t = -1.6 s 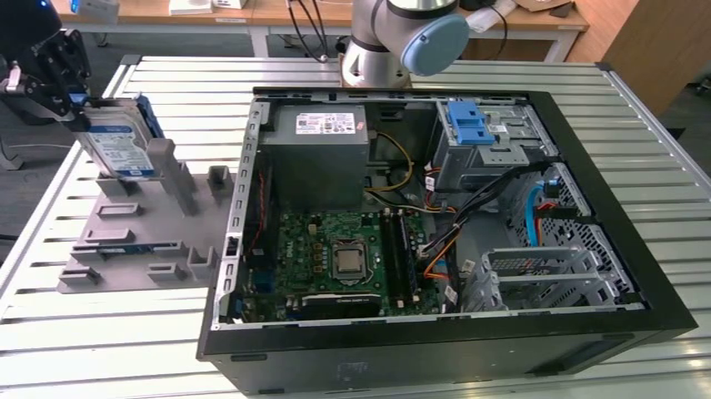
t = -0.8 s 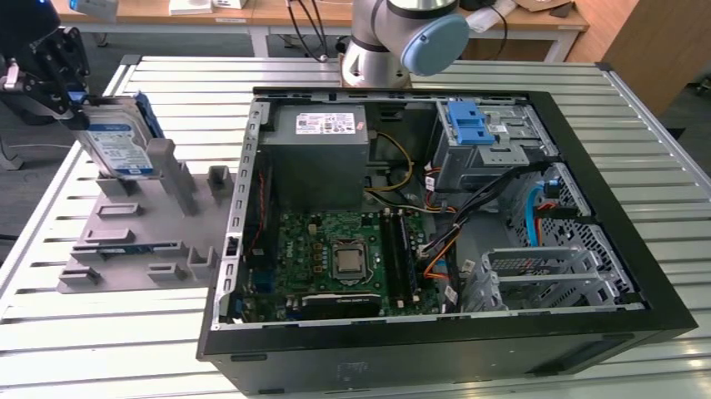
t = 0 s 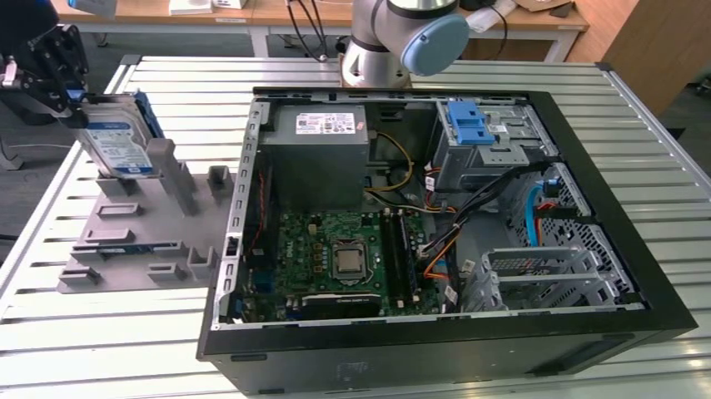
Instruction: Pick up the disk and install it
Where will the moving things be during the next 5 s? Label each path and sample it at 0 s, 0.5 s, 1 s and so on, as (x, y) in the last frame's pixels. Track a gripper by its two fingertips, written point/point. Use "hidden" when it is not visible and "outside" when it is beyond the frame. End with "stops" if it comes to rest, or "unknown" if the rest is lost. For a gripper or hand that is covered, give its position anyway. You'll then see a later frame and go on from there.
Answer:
black robot gripper: (79, 127)/(83, 114) (78, 126)/(83, 113) (77, 125)/(82, 112) (77, 124)/(81, 111) (76, 123)/(81, 110) (76, 122)/(80, 109) (75, 121)/(79, 108) (74, 121)/(79, 107) (74, 120)/(79, 107) (71, 117)/(77, 104) (69, 114)/(74, 101)

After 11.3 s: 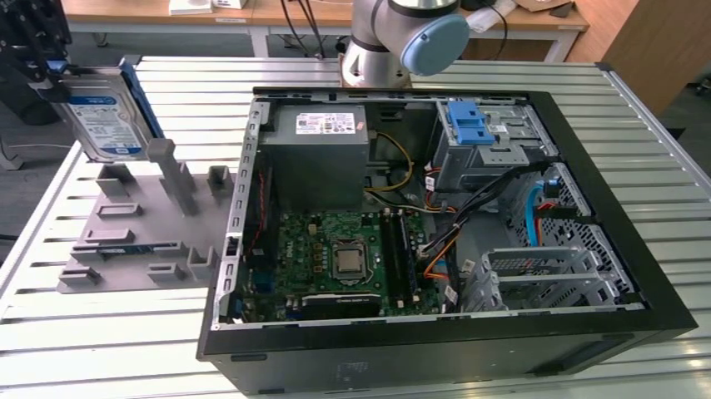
hard disk in blue caddy: (108, 113) (107, 111) (105, 108) (104, 106) (102, 104) (101, 102) (99, 99) (98, 97) (97, 94) (95, 91) (94, 87)
black robot gripper: (59, 101)/(64, 88) (57, 99)/(62, 85) (55, 96)/(61, 83) (53, 94)/(59, 80) (51, 91)/(57, 78) (49, 88)/(55, 75) (48, 86)/(53, 73) (46, 84)/(51, 70) (43, 80)/(49, 67) (40, 76)/(46, 63) (38, 73)/(44, 59)

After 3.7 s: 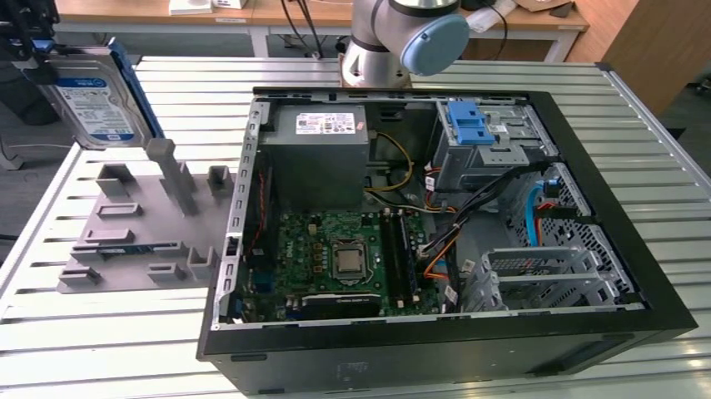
hard disk in blue caddy: (98, 96) (96, 93) (94, 89) (93, 86) (91, 82) (89, 79) (87, 75) (84, 69) (82, 65) (80, 62) (78, 58)
black robot gripper: (46, 83)/(51, 70) (42, 78)/(47, 65) (39, 75)/(45, 62) (37, 71)/(43, 58) (34, 67)/(40, 54) (31, 63)/(37, 50) (28, 59)/(34, 45) (23, 52)/(29, 39) (20, 48)/(26, 35) (17, 45)/(24, 32) (14, 41)/(21, 28)

